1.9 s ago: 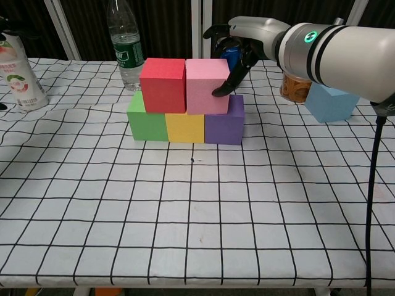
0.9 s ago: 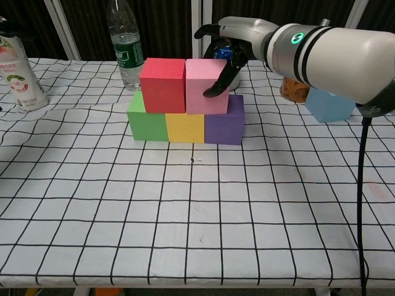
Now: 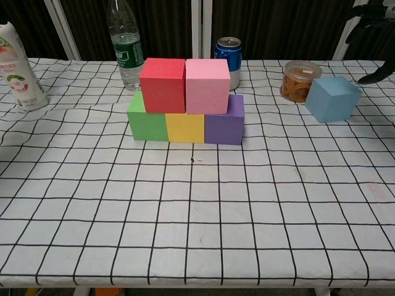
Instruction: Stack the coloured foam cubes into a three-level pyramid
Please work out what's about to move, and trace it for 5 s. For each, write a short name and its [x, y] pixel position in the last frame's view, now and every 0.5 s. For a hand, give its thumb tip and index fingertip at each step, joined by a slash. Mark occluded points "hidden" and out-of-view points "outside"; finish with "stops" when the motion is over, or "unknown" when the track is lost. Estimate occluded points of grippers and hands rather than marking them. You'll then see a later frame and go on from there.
light blue foam cube: [333, 99] [333, 99] [333, 99] [326, 101] [313, 108] [305, 123] stops
left robot hand: outside outside outside outside outside outside [64, 57]/[90, 0] [110, 71]/[138, 10] [128, 81]/[155, 23] [135, 83]/[163, 26] [140, 84]/[167, 28]
right robot hand: [359, 82]/[341, 18] [355, 104]/[339, 51] [340, 105]/[325, 58] [331, 107]/[316, 60] [323, 114]/[303, 62] [322, 129]/[295, 69] [286, 67]/[275, 6] [260, 70]/[248, 7] [251, 79]/[238, 16] [237, 81]/[226, 17] [228, 83]/[218, 18]

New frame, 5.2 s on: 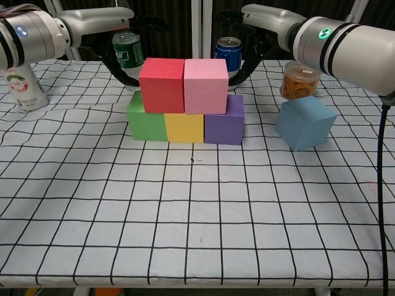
light blue foam cube: [305, 123] [305, 123] [305, 123] [305, 123] [305, 123] [305, 123] [305, 123] [305, 119] [303, 90] [266, 41] [204, 32]
left robot hand: [141, 84]/[167, 28] [141, 85]/[168, 30] [142, 85]/[169, 29] [138, 83]/[166, 27] [92, 72]/[119, 16] [22, 58]/[46, 0] outside outside outside outside outside
right robot hand: [226, 83]/[215, 18] [224, 84]/[214, 20] [224, 85]/[214, 20] [231, 83]/[221, 17] [272, 95]/[255, 29] [328, 118]/[298, 56] [324, 132]/[283, 77] [319, 129]/[278, 80] [315, 98]/[282, 53] [276, 45]/[250, 6] [209, 34]/[188, 0]

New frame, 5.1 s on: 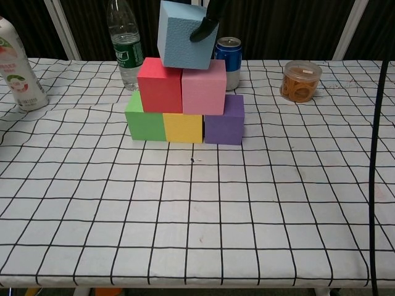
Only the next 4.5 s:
light blue foam cube: [188, 35] [183, 47] [182, 47] [183, 44] [187, 36] [184, 43] [182, 44] [182, 47] stops
right robot hand: [191, 39]/[172, 0] [187, 56]/[171, 2] [192, 61]/[173, 7] [197, 62]/[177, 9] [197, 55]/[185, 2] [194, 62]/[184, 6] [193, 63]/[182, 7] [193, 66]/[183, 10] [194, 68]/[179, 6] [235, 44]/[220, 1]

